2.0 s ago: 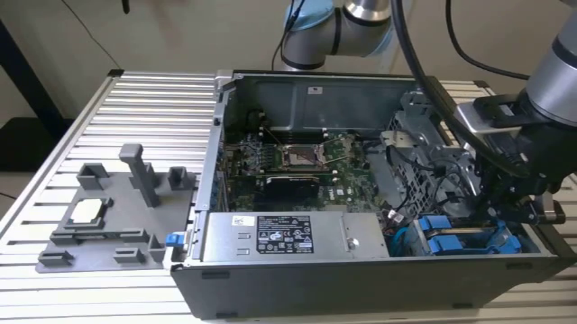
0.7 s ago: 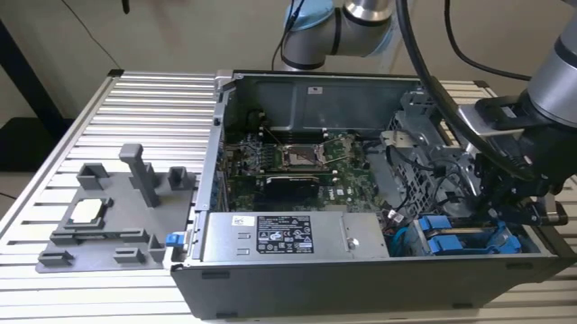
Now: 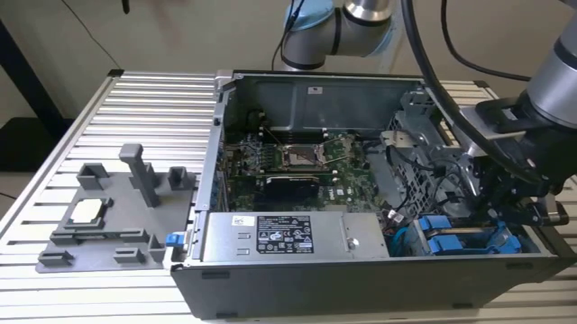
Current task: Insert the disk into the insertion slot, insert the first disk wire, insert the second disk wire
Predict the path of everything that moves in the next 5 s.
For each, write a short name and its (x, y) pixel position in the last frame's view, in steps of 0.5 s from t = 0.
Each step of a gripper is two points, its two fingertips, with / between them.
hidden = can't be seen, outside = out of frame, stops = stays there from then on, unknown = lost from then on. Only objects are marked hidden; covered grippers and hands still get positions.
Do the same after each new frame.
gripper: (479, 211)/(483, 217) (478, 212)/(481, 218) (476, 213)/(480, 219) (476, 213)/(480, 220) (474, 211)/(481, 222) (479, 206)/(486, 217) (487, 196)/(495, 207) (488, 196)/(495, 207) (490, 193)/(498, 205) (499, 182)/(508, 194) (501, 180)/(510, 191)

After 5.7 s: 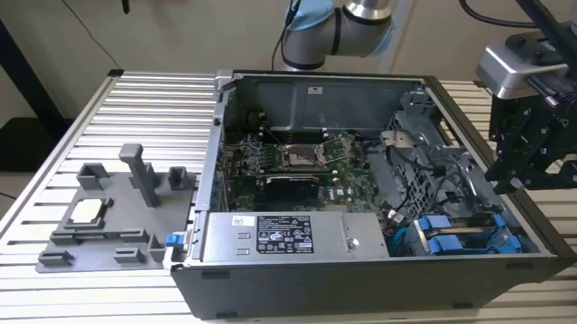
gripper: (493, 179)/(502, 191) (481, 179)/(488, 191) (468, 176)/(476, 188) (456, 169)/(462, 180) (442, 160)/(448, 170) (437, 159)/(443, 168) (435, 162)/(441, 171) (432, 165)/(438, 174) (433, 169)/(440, 178) (434, 170)/(439, 177) (436, 172)/(438, 176)

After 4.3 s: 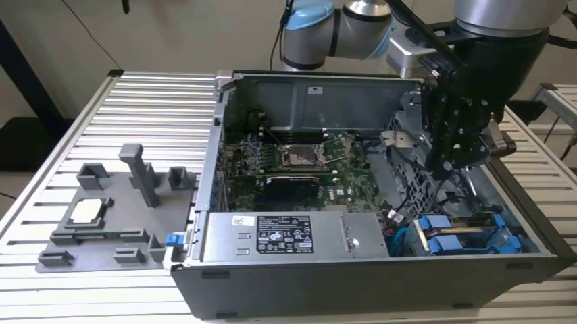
black disk cable with connector: (412, 163) (412, 164) (412, 164) (412, 164) (418, 165) (424, 167) (430, 168) stops
gripper: (433, 169)/(440, 178) (436, 172)/(438, 176) (436, 173)/(439, 176) (436, 173)/(439, 177) (441, 176)/(444, 179) (452, 183)/(455, 187) (464, 192)/(467, 196) (473, 202)/(477, 206) (473, 202)/(477, 206) (466, 191)/(469, 195) (461, 182)/(464, 186)

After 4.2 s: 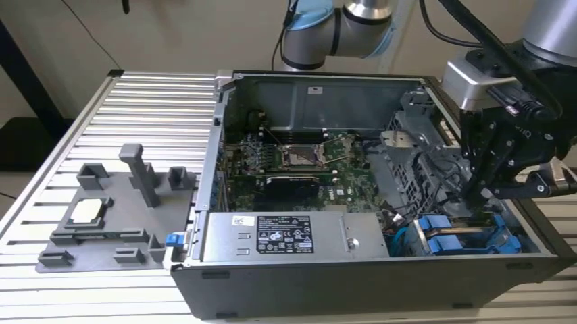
gripper: (471, 198)/(474, 202) (464, 187)/(467, 191) (460, 178)/(462, 183) (458, 178)/(460, 182) (462, 179)/(465, 183) (467, 182)/(470, 186) (475, 195)/(477, 200) (474, 200)/(477, 205) (473, 203)/(475, 208) (472, 206)/(474, 210) (471, 208)/(472, 213)

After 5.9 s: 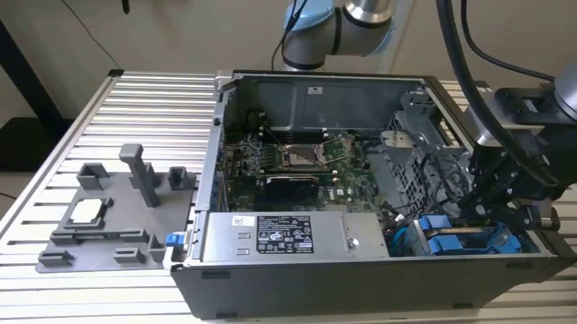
gripper: (467, 209)/(468, 213) (467, 210)/(469, 214) (466, 211)/(468, 215) (467, 212)/(468, 216) (466, 213)/(468, 217) (465, 214)/(467, 218) (465, 214)/(467, 219) (466, 209)/(470, 219) (470, 204)/(475, 214) (478, 194)/(484, 204) (488, 183)/(493, 193)

